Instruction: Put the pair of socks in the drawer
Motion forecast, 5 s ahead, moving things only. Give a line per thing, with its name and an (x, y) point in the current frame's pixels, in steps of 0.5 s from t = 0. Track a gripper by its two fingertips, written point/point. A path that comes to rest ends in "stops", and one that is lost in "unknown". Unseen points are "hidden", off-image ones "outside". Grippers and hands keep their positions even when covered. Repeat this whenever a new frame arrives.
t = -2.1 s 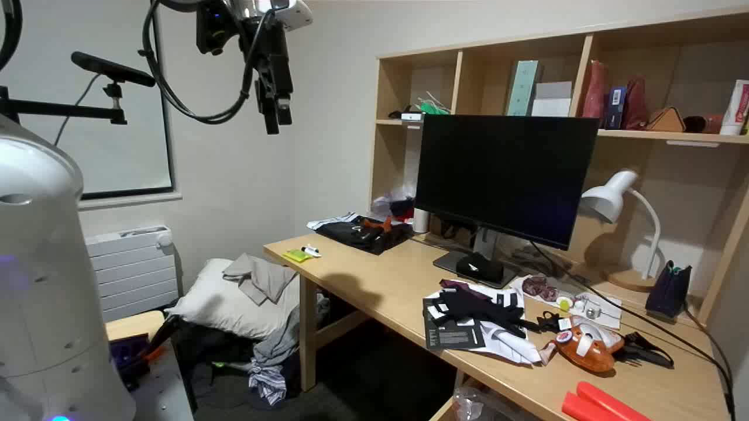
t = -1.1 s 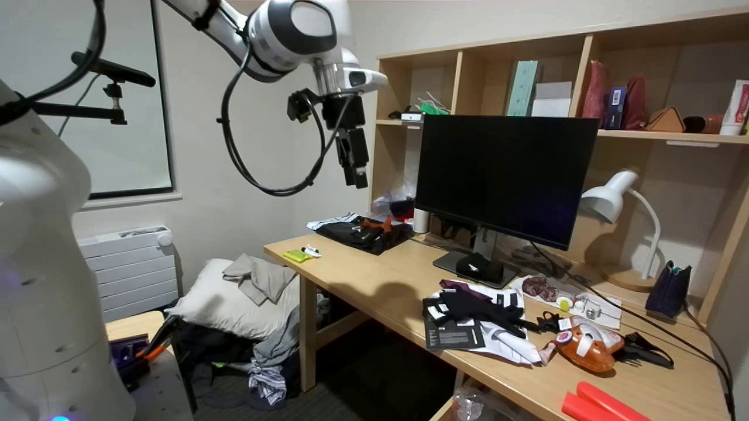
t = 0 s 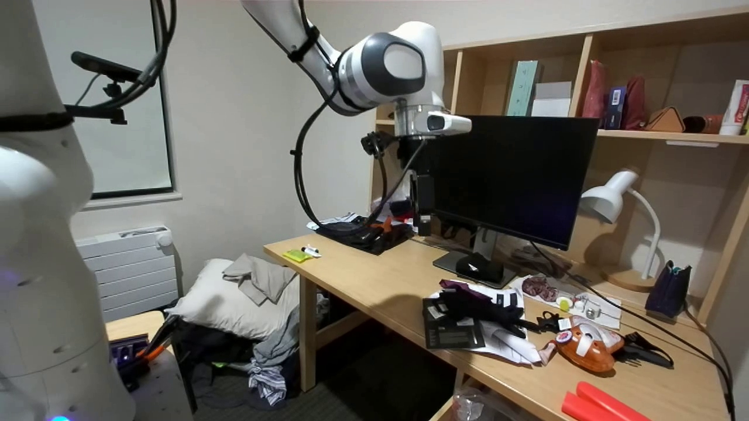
gripper: (425, 235)/(420, 227) (450, 280)/(442, 268) (472, 293)/(462, 281) (474, 310)/(465, 296) (474, 311)/(467, 300) (472, 313)/(470, 309) (484, 287)/(483, 286) (484, 271)/(480, 266) (469, 296)/(463, 285) (462, 316)/(455, 302) (460, 323)/(455, 312)

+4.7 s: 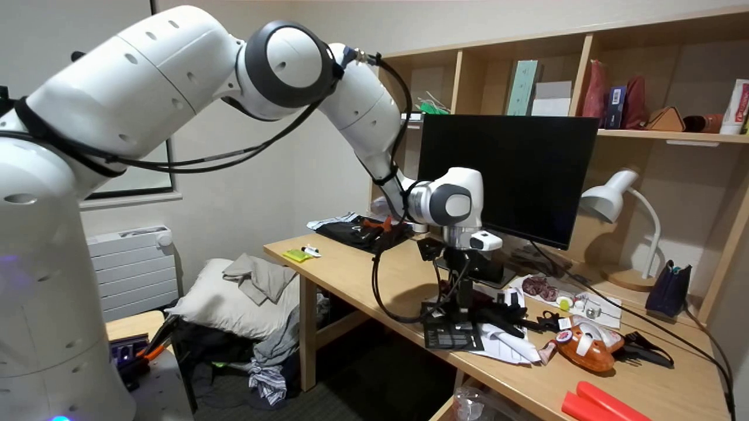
gripper: (462, 321)/(455, 306) (462, 324)/(459, 316) (477, 294)/(476, 294) (483, 247)/(482, 245) (468, 269)/(467, 261) (469, 275)/(468, 263) (470, 304)/(469, 292) (476, 333)/(472, 319) (479, 324)/(476, 318) (489, 309)/(489, 308) (482, 316)/(481, 313)

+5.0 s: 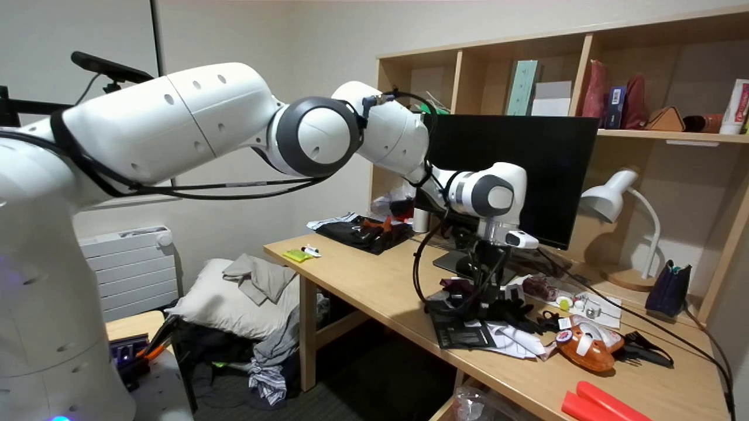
black socks with card label: (475, 318) (474, 317) (475, 316) (490, 317) (510, 315) (525, 325) (538, 344) (468, 388) (459, 416) hidden hidden
gripper: (482, 316)/(481, 313) (476, 324)/(472, 316) (474, 322)/(473, 321) (492, 306)/(491, 305) (523, 278)/(522, 277) (544, 283)/(544, 281) (547, 296)/(548, 294) (493, 363)/(494, 362) outside outside outside

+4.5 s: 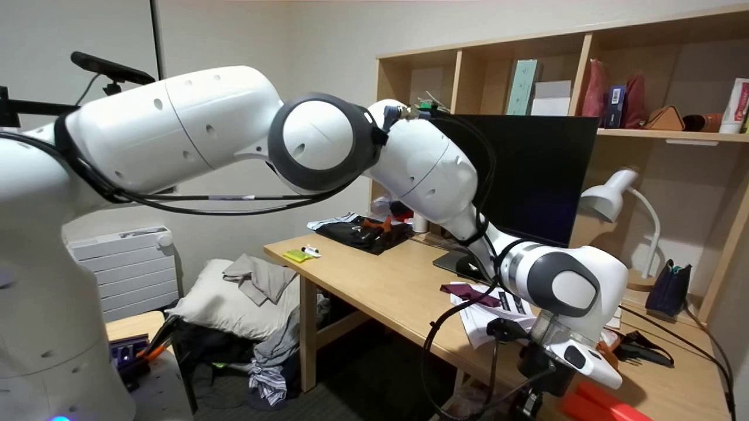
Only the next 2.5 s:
gripper: outside outside (531, 384)/(526, 365) (511, 285)/(491, 274) (445, 218)/(424, 213) (402, 217)/(382, 206)

